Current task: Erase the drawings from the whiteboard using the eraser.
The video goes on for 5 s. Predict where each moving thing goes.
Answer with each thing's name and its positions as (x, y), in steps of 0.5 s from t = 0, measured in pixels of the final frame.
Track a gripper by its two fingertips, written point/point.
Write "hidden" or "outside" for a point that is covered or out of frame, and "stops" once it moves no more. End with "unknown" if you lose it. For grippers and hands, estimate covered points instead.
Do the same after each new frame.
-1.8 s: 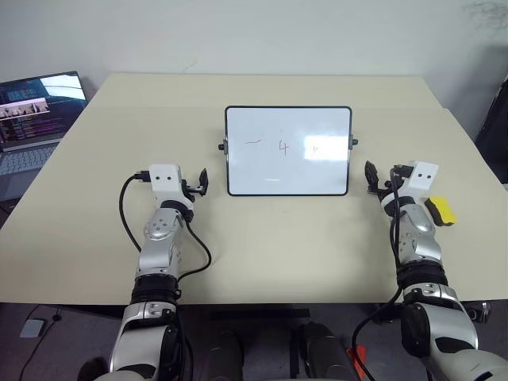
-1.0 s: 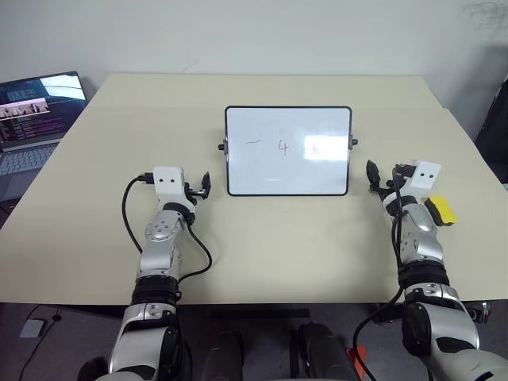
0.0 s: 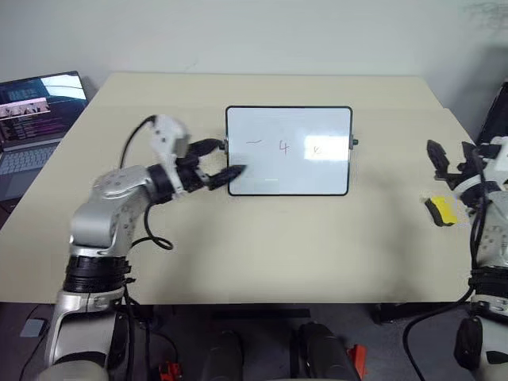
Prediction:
yellow and black eraser: (441, 211) (439, 210) (437, 209) (437, 208) (437, 208) (438, 207) (417, 160) (343, 125) (243, 120) (245, 135) (238, 158)
left gripper: (246, 166)/(223, 142) (286, 183)/(267, 156) (326, 200)/(312, 170) (356, 214)/(343, 181) (358, 214)/(344, 183) (358, 214)/(343, 183) (314, 199)/(297, 171) (265, 181)/(242, 159) (232, 169)/(203, 151) (239, 172)/(212, 154) (240, 172)/(214, 153)
right gripper: (429, 140)/(464, 141) (428, 157)/(462, 157) (427, 173)/(460, 174) (426, 189)/(456, 190) (423, 195)/(451, 197) (423, 197)/(446, 200) (401, 152)/(423, 152) (327, 122)/(347, 117) (229, 121)/(245, 112) (234, 138)/(250, 129) (229, 160)/(243, 152)

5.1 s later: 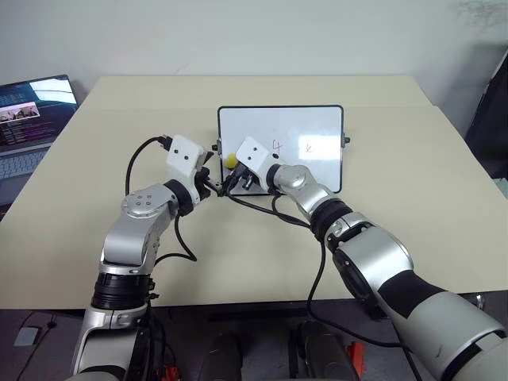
yellow and black eraser: (235, 163) (240, 159) (246, 152) (257, 141) (247, 153) (259, 140) (266, 136) (251, 143) (233, 153) (237, 145) (263, 136)
left gripper: (240, 172)/(214, 152) (244, 172)/(217, 153) (246, 172)/(218, 153) (245, 172)/(217, 153) (245, 172)/(218, 153) (246, 172)/(218, 153) (245, 172)/(218, 153) (243, 173)/(216, 154) (237, 180)/(211, 161) (225, 185)/(198, 166) (214, 180)/(187, 160)
right gripper: (226, 165)/(240, 157) (232, 162)/(245, 153) (238, 155)/(252, 145) (248, 144)/(262, 135) (238, 156)/(253, 147) (250, 143)/(264, 133) (257, 139)/(272, 129) (242, 146)/(257, 136) (224, 156)/(238, 147) (228, 148)/(242, 139) (253, 140)/(267, 129)

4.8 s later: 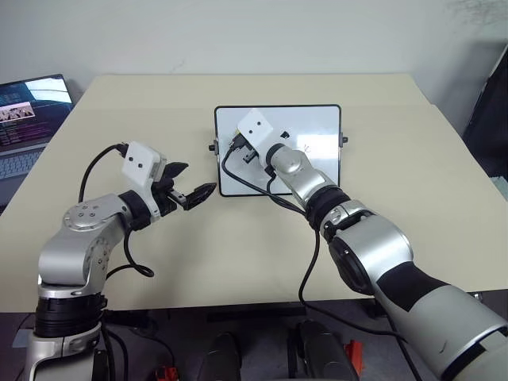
yellow and black eraser: (243, 136) (293, 136) (344, 136) (366, 134) (362, 130) (359, 125) (306, 114) (281, 122) (276, 133) (270, 147) (276, 150)
left gripper: (217, 183)/(189, 164) (211, 177)/(184, 155) (205, 171)/(180, 145) (204, 164)/(179, 137) (208, 165)/(183, 138) (211, 165)/(187, 139) (228, 180)/(204, 157) (236, 180)/(212, 156) (238, 181)/(214, 156) (238, 180)/(214, 153) (238, 177)/(214, 150)
right gripper: (234, 139)/(248, 129) (281, 141)/(296, 128) (329, 142)/(343, 127) (348, 140)/(364, 124) (344, 135)/(360, 120) (340, 130)/(357, 115) (288, 116)/(306, 104) (269, 121)/(286, 114) (266, 134)/(282, 127) (260, 149)/(276, 141) (266, 151)/(282, 144)

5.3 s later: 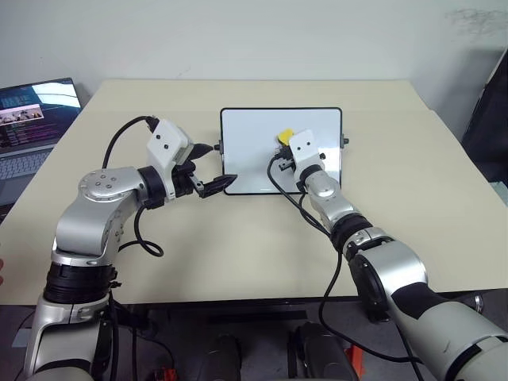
yellow and black eraser: (288, 141) (277, 146) (273, 150) (272, 150) (276, 145) (331, 112) (374, 127) (381, 132) (392, 139) (389, 140) (344, 112)
left gripper: (238, 175)/(214, 148) (237, 174)/(214, 147) (237, 173)/(214, 146) (237, 173)/(214, 146) (236, 171)/(212, 144) (218, 167)/(193, 141) (217, 169)/(192, 142) (218, 171)/(193, 144) (218, 171)/(194, 143) (220, 169)/(196, 141) (229, 175)/(207, 147)
right gripper: (278, 141)/(294, 134) (268, 148)/(283, 140) (264, 152)/(279, 143) (264, 152)/(279, 144) (265, 147)/(282, 138) (314, 110)/(333, 101) (355, 128)/(374, 117) (361, 134)/(380, 122) (372, 142)/(391, 129) (368, 142)/(387, 129) (327, 109)/(348, 102)

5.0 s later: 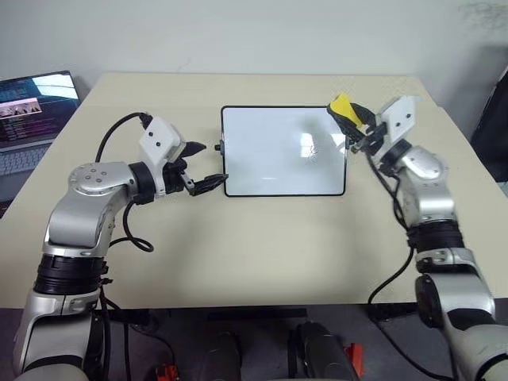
yellow and black eraser: (344, 112) (322, 141) (297, 170) (296, 165) (295, 161) (293, 160) (322, 133) (285, 167) (312, 168) (344, 150) (371, 136)
left gripper: (229, 175)/(207, 147) (225, 175)/(203, 146) (224, 176)/(202, 147) (224, 175)/(202, 145) (225, 173)/(203, 143) (226, 171)/(203, 142) (226, 171)/(203, 142) (225, 171)/(203, 142) (198, 167)/(174, 138) (198, 172)/(175, 142) (198, 176)/(176, 146)
right gripper: (327, 109)/(348, 102) (310, 140)/(327, 133) (285, 171)/(300, 164) (284, 166)/(300, 159) (284, 162)/(299, 155) (282, 162)/(298, 154) (312, 135)/(328, 128) (274, 169)/(289, 161) (295, 171)/(310, 159) (326, 155)/(342, 141) (352, 141)/(369, 126)

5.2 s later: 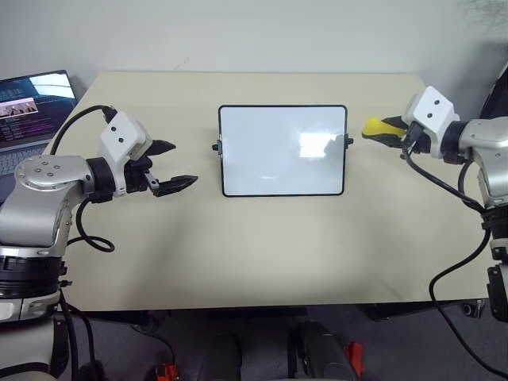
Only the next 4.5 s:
yellow and black eraser: (382, 130) (385, 129) (410, 137) (433, 182) (424, 200) (428, 200) (432, 202) (433, 202) (438, 204) (444, 207)
left gripper: (198, 177)/(176, 147) (205, 177)/(183, 147) (240, 181)/(221, 150) (316, 205)/(305, 171) (337, 218)/(327, 185) (336, 223)/(326, 190) (340, 226)/(330, 192) (305, 186)/(286, 158) (237, 144)/(201, 133) (206, 168)/(166, 168)
right gripper: (362, 135)/(379, 120) (364, 133)/(383, 119) (391, 136)/(413, 129) (419, 177)/(440, 177) (411, 194)/(432, 194) (414, 195)/(437, 195) (414, 199)/(442, 195) (397, 179)/(427, 175) (367, 168)/(399, 169) (368, 174)/(405, 179)

